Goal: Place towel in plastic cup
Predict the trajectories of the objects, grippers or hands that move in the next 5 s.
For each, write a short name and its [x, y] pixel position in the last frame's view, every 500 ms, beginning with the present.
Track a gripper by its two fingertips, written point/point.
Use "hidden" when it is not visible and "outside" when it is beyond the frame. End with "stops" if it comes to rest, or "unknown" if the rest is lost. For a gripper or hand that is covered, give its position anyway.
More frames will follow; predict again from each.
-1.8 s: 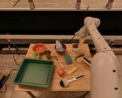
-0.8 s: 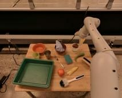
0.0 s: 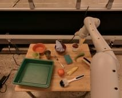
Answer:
robot gripper: [75, 35]/[80, 45] [75, 35]/[80, 45] [68, 34]/[73, 45] [61, 33]/[65, 45] [57, 34]/[62, 46] [56, 36]/[60, 47] [56, 39]/[60, 49] [56, 40]/[60, 50] [57, 43]/[60, 49] [59, 46]/[60, 47] [59, 44]/[60, 45]

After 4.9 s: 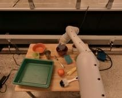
pale lavender towel: [61, 46] [59, 43] [55, 40] [52, 40] [50, 41] [42, 44] [33, 47] [34, 51] [34, 53] [35, 54] [36, 54]
robot gripper: [59, 45]/[60, 46] [56, 42]/[57, 43] [52, 39]/[53, 40] [49, 40]/[50, 40] [47, 40]/[49, 41] [40, 43]/[41, 43] [31, 46]/[32, 46] [31, 50]/[33, 50] [32, 52]/[33, 52] [33, 53]/[35, 53] [34, 53]/[35, 54]

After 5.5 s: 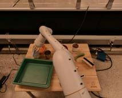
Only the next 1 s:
robot gripper: [34, 52]/[35, 52] [33, 50]/[37, 53] [32, 45]/[40, 54]

